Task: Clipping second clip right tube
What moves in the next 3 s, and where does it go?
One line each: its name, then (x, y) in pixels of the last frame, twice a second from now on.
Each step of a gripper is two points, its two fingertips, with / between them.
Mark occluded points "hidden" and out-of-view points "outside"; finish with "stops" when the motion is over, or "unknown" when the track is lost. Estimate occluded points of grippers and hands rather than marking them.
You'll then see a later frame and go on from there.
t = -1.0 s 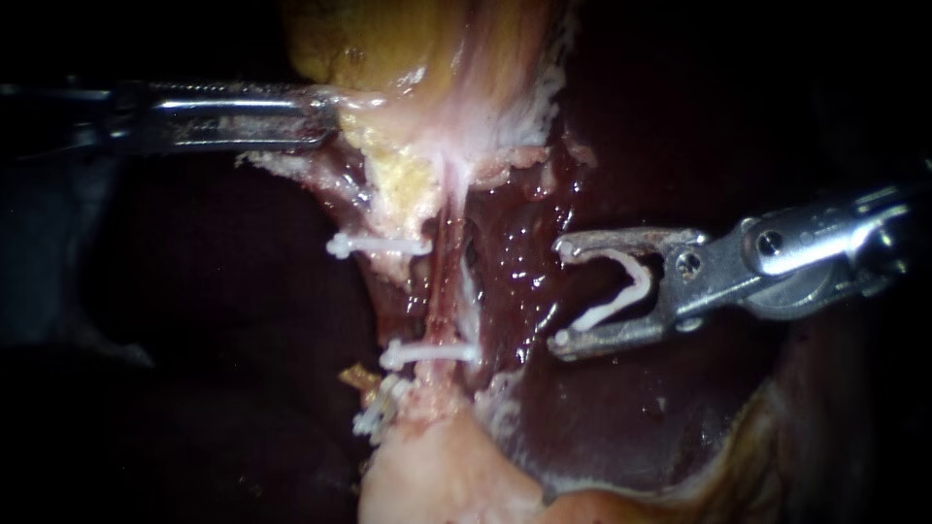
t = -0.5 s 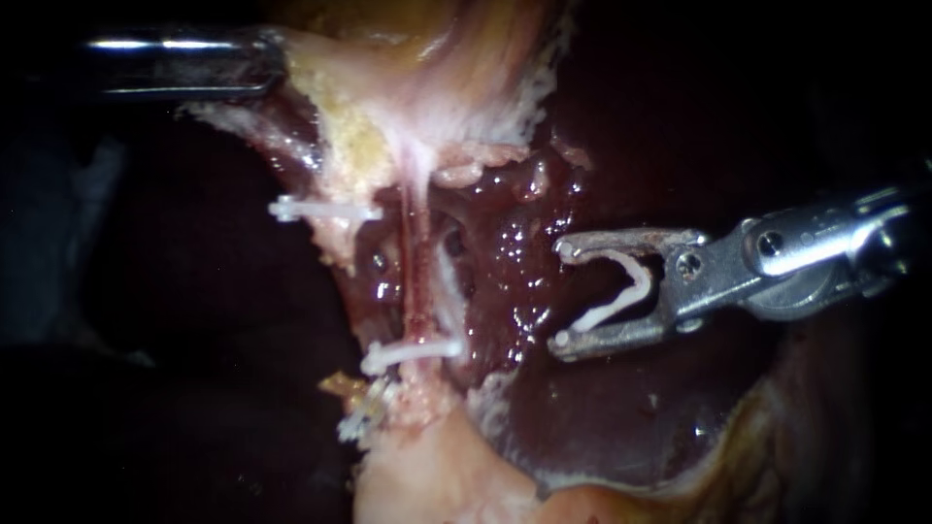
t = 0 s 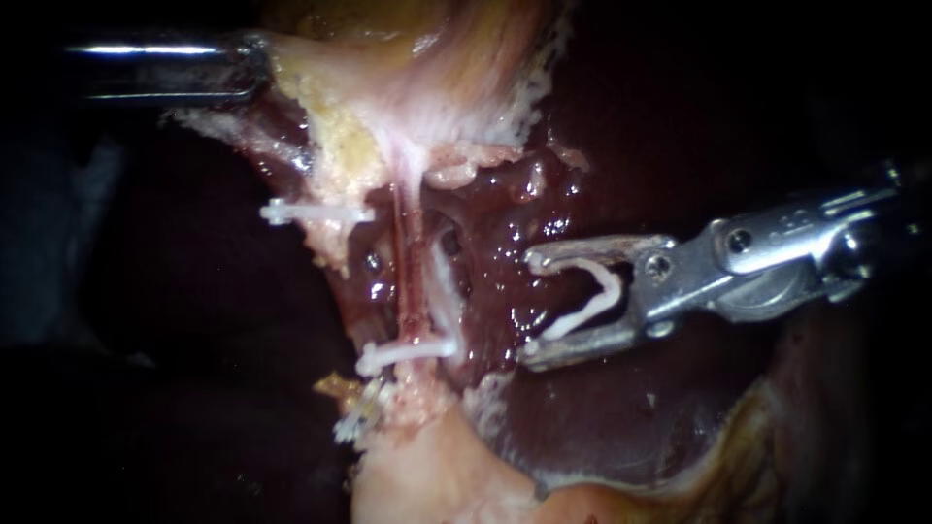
white surgical clip: (581, 298) (500, 309) (419, 320) (408, 344) (398, 381) (388, 382) (383, 377)
right gripper: (530, 259)/(523, 357) (455, 276)/(442, 364) (380, 293)/(361, 371) (362, 316)/(349, 401) (343, 355)/(337, 439) (331, 369)/(328, 417) (325, 376)/(323, 393)

